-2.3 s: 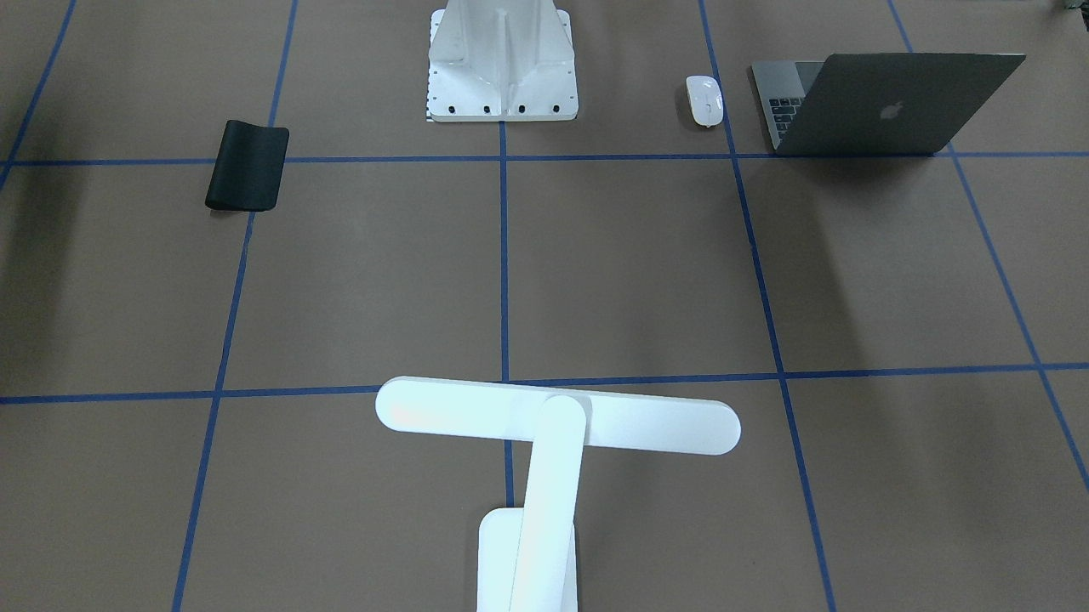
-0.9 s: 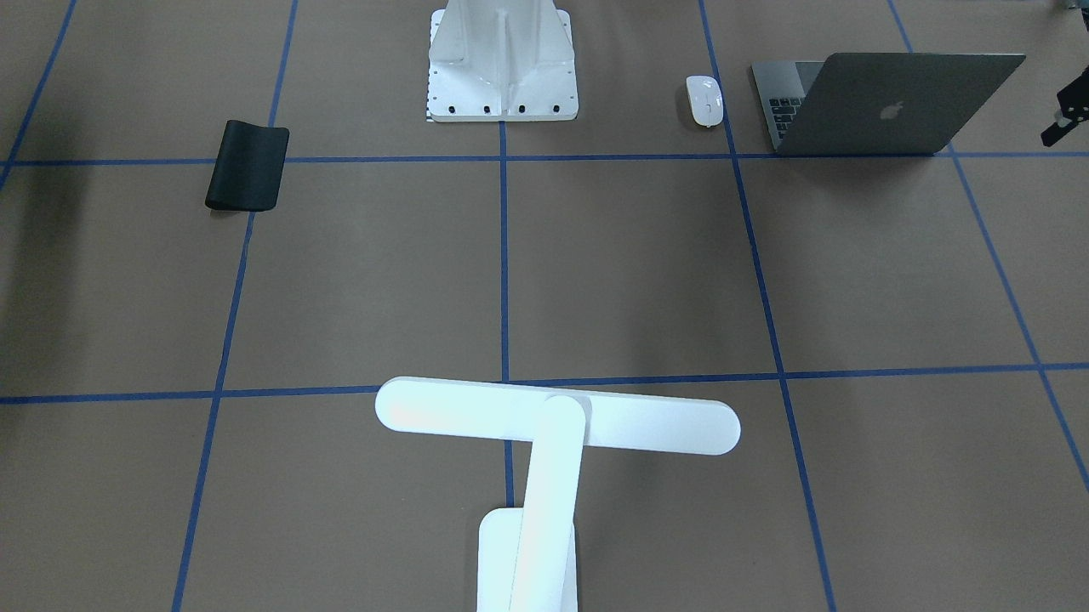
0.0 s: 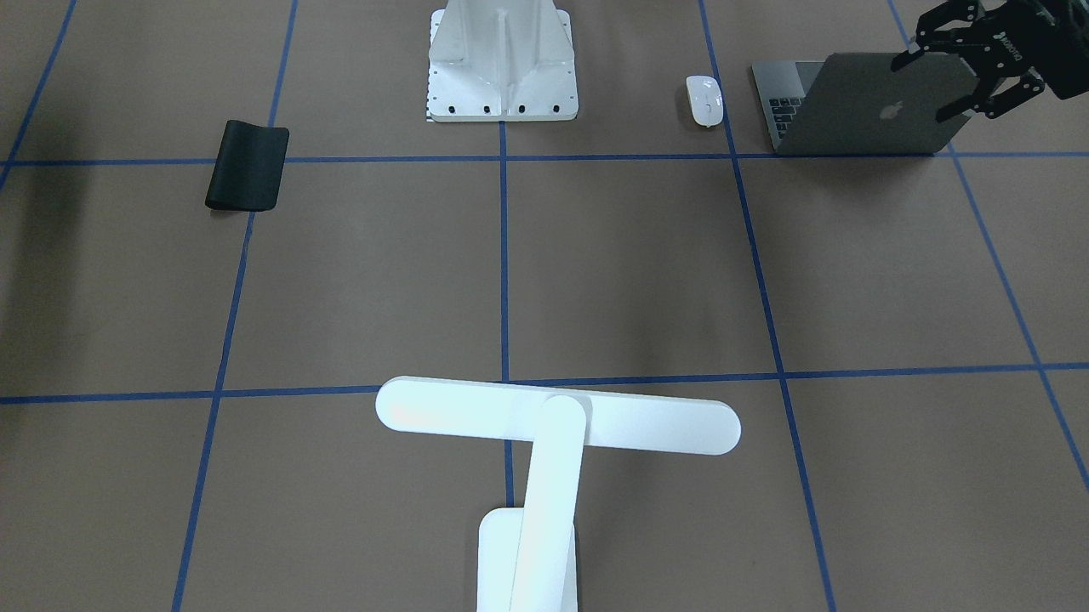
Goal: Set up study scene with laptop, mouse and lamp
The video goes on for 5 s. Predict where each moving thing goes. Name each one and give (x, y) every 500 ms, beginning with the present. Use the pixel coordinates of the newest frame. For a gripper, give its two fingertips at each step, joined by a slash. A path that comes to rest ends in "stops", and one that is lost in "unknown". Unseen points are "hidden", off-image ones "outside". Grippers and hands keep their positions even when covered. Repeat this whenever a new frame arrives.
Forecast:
robot's left gripper: (938, 116)/(896, 69) (887, 120)/(849, 70) (860, 111)/(828, 58) (832, 105)/(806, 50) (829, 104)/(805, 49) (839, 95)/(816, 41) (835, 92)/(815, 37) (843, 89)/(827, 37) (850, 94)/(837, 47) (860, 97)/(849, 55) (865, 94)/(857, 60)

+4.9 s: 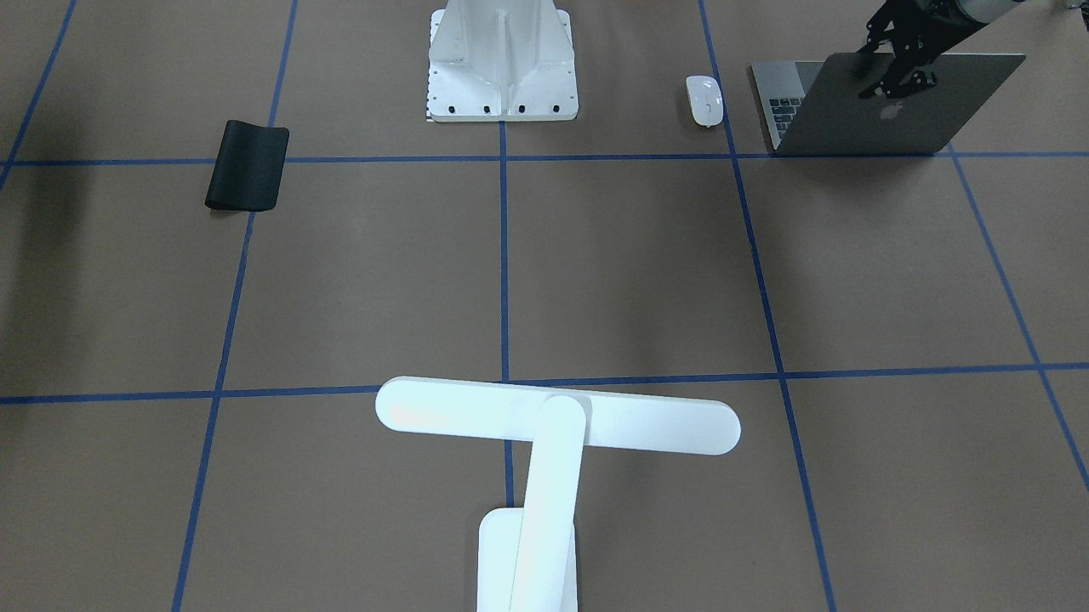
grey laptop: (875, 104) (867, 97) (860, 90) (856, 86) (861, 89) (869, 98) (880, 114) (888, 133) (885, 165) (849, 198) (809, 232)
robot's left gripper: (864, 96)/(856, 60) (864, 91)/(857, 64) (861, 84)/(859, 75) (861, 80)/(860, 77) (867, 80)/(866, 77) (880, 79)/(879, 76) (894, 89)/(893, 86) (897, 100)/(895, 97) (886, 129)/(884, 127) (849, 174)/(847, 171) (772, 203)/(771, 200)

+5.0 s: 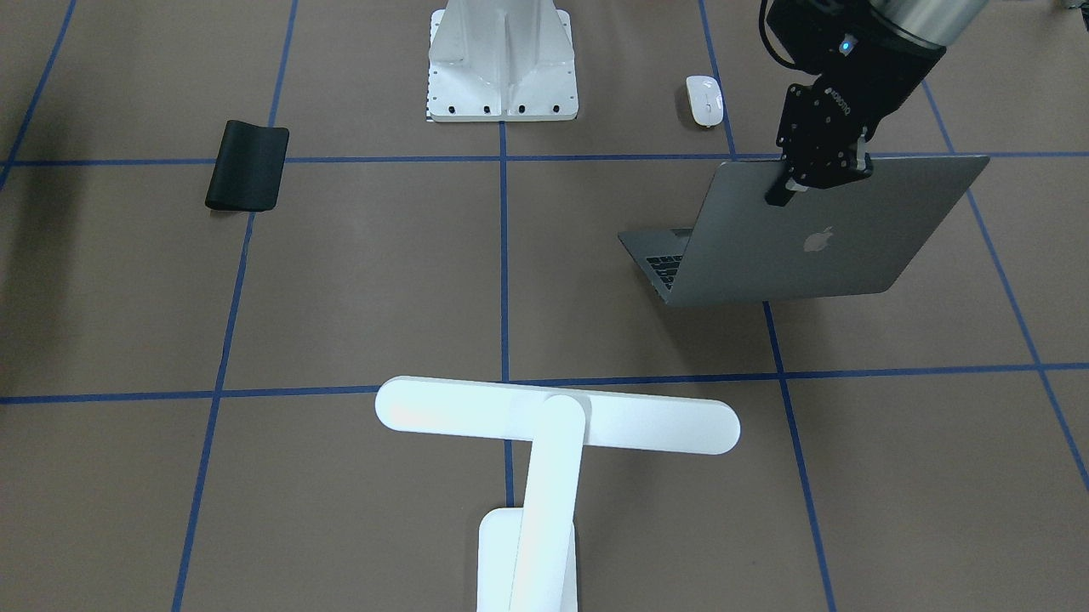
grey laptop: (808, 233) (774, 258) (740, 283) (706, 308) (684, 323) (671, 333) (673, 337) (667, 342) (653, 349) (643, 354) (643, 354)
robot's left gripper: (772, 204)/(770, 200) (697, 237)/(696, 234) (647, 265)/(646, 262) (645, 286)/(645, 283) (611, 297)/(611, 294) (604, 316)/(604, 313) (613, 326)/(612, 322) (610, 348)/(609, 344) (603, 359)/(602, 355) (604, 370)/(600, 340) (613, 345)/(605, 307)

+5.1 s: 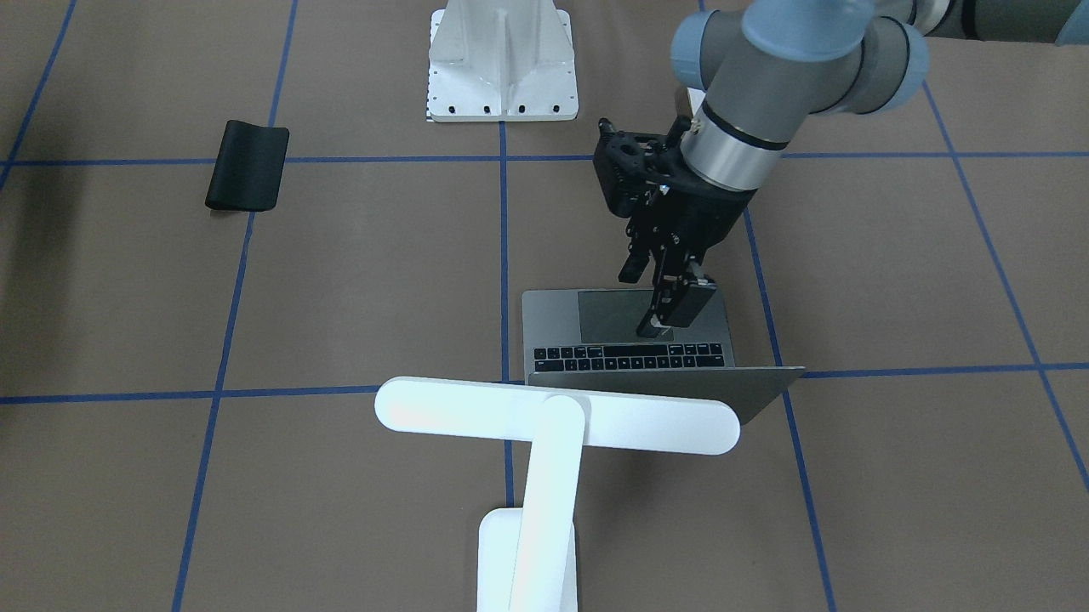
robot's left gripper: (638, 334)/(625, 289) (795, 292)/(750, 240) (887, 243)/(821, 214) (894, 208)/(830, 201) (900, 200)/(838, 194) (905, 197)/(844, 190) stops
robot's right gripper: outside outside (143, 157)/(83, 172) (212, 145)/(156, 153) (222, 134)/(168, 140) (241, 148)/(194, 155) (242, 144)/(206, 150) (239, 144)/(207, 149) (230, 149)/(213, 151) (231, 153)/(212, 155) (235, 158)/(211, 160)

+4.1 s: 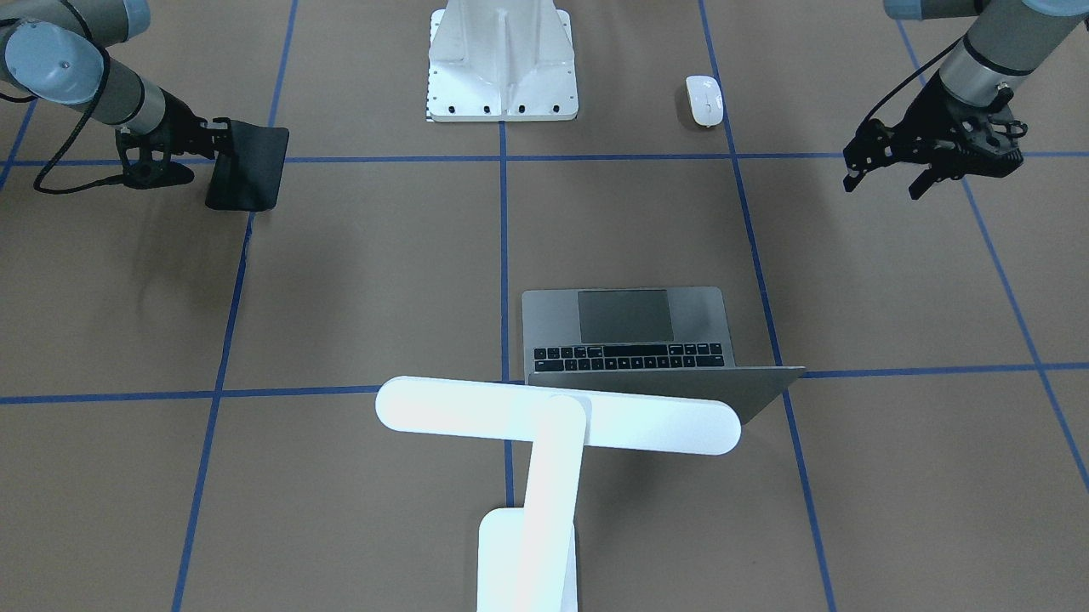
black mouse pad: (247, 165) (250, 166) (254, 167) (257, 169) (258, 183) (260, 198) (294, 224) (349, 266) (400, 316) (420, 335) (420, 335)
robot's left gripper: (910, 195)/(849, 188) (911, 195)/(850, 188) (912, 195)/(851, 187) (914, 193)/(854, 185) (914, 193)/(854, 184) (912, 188)/(852, 183) (895, 176)/(839, 178) (852, 153)/(798, 162) (788, 104)/(737, 116) (750, 87)/(701, 96) (745, 85)/(696, 93)
robot's right gripper: (230, 150)/(213, 152) (231, 153)/(211, 156) (236, 158)/(213, 161) (238, 164)/(233, 164) (237, 164)/(235, 164) (239, 170)/(237, 170) (280, 198)/(277, 199) (359, 237)/(355, 238) (401, 284)/(397, 286) stops

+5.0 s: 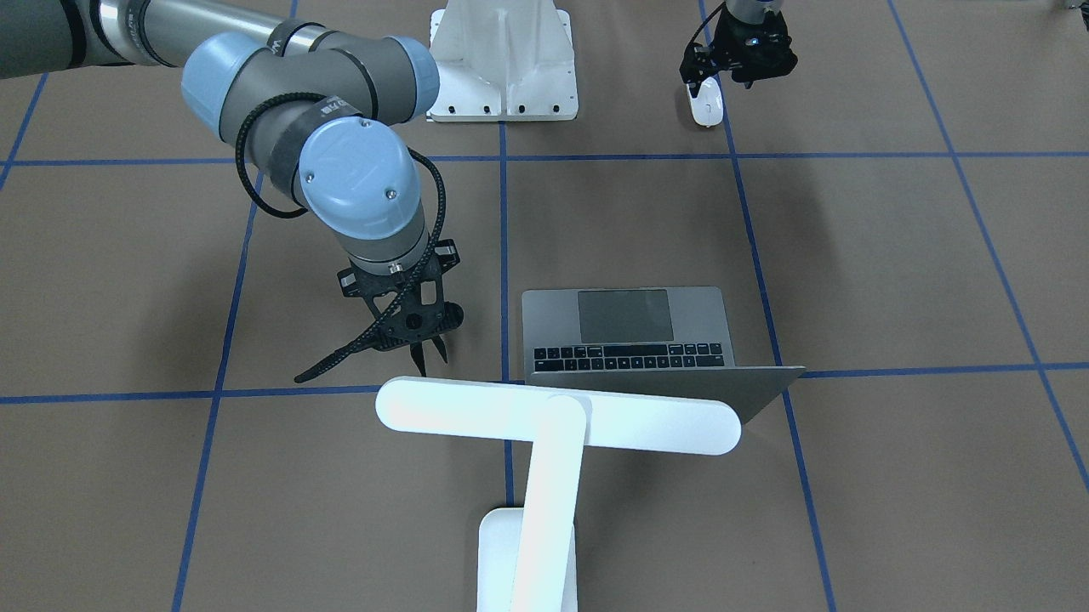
white computer mouse: (704, 100) (704, 100) (704, 100) (704, 100) (704, 100) (703, 100) (700, 99) (696, 99) (692, 109) (686, 123) (638, 179)
robot's left gripper: (745, 85)/(696, 93) (743, 86)/(694, 94) (738, 88)/(689, 94) (731, 100)/(685, 104) (728, 101)/(685, 105) (722, 102)/(687, 104) (715, 101)/(683, 103) (710, 99)/(679, 101) (710, 101)/(679, 101) (702, 123)/(669, 121) (652, 174)/(615, 172)
robot's right gripper: (410, 286)/(404, 288) (406, 262)/(396, 265) (420, 257)/(375, 270) (429, 252)/(359, 273) (428, 251)/(358, 273) (425, 253)/(355, 275) (421, 252)/(351, 274) (420, 252)/(350, 275) (413, 256)/(343, 279) (404, 261)/(334, 285) (375, 266)/(305, 290)

